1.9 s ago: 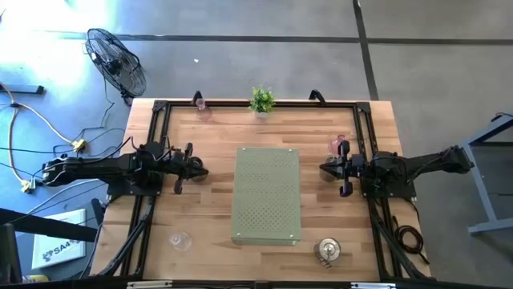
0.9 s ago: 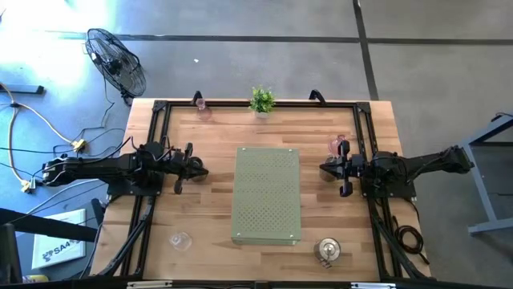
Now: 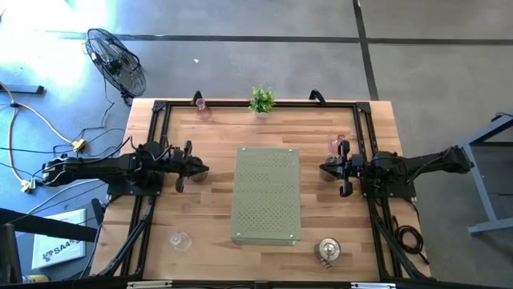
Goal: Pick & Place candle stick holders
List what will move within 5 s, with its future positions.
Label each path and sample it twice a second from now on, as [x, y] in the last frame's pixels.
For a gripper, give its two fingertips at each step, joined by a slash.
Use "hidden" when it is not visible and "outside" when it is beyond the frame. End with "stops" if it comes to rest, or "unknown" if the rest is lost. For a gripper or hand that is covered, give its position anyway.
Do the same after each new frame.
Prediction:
robot's left gripper: [209, 169]/[209, 169] [209, 170]/[209, 170] [210, 164]/[209, 170] [210, 159]/[209, 171] [208, 152]/[207, 164] [194, 129]/[198, 141] [176, 98]/[185, 109] [176, 71]/[189, 83] [182, 55]/[194, 65] [180, 66]/[192, 70] [190, 82]/[201, 86]
robot's right gripper: [319, 167]/[319, 166] [320, 165]/[320, 164] [320, 162]/[320, 157] [320, 160]/[322, 148] stops

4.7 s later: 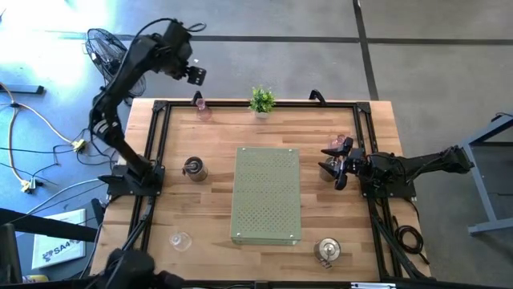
robot's left gripper: [184, 75]/[195, 79] [190, 85]/[200, 89] [190, 90]/[201, 95] [193, 95]/[203, 100] [195, 97]/[205, 102] [194, 97]/[203, 101] [196, 101]/[206, 106] stops

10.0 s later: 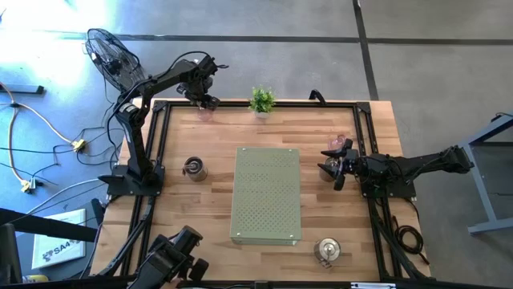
pink glass candlestick holder: [204, 111] [204, 111] [204, 111] [208, 108] [212, 105] [217, 104] [228, 110] [239, 121] [247, 133] [250, 156] [248, 162]
robot's left gripper: [198, 103]/[204, 107] [199, 104]/[205, 107] [198, 104]/[204, 108] [198, 104]/[203, 108] [198, 99]/[204, 104] [214, 95]/[219, 102] [225, 107]/[229, 114] [233, 117]/[236, 125] [241, 126]/[243, 135] [245, 145]/[246, 155] [240, 152]/[240, 162]

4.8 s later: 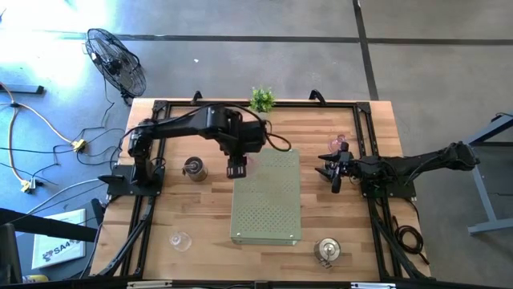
robot's left gripper: [242, 152]/[242, 161] [239, 151]/[239, 160] [244, 153]/[244, 163] [247, 155]/[246, 165] [248, 153]/[248, 166] [249, 152]/[249, 164] [251, 144]/[251, 157] [246, 143]/[246, 157] stops

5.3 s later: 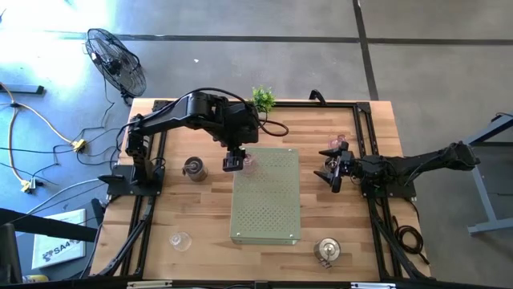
robot's right gripper: [313, 171]/[318, 153] [316, 179]/[316, 157] [324, 171]/[325, 148] [329, 167]/[335, 146] [331, 169]/[343, 153] [328, 173]/[339, 157] [326, 172]/[336, 157] [325, 172]/[335, 157] [324, 173]/[334, 158] [322, 176]/[332, 160] [326, 176]/[337, 161]

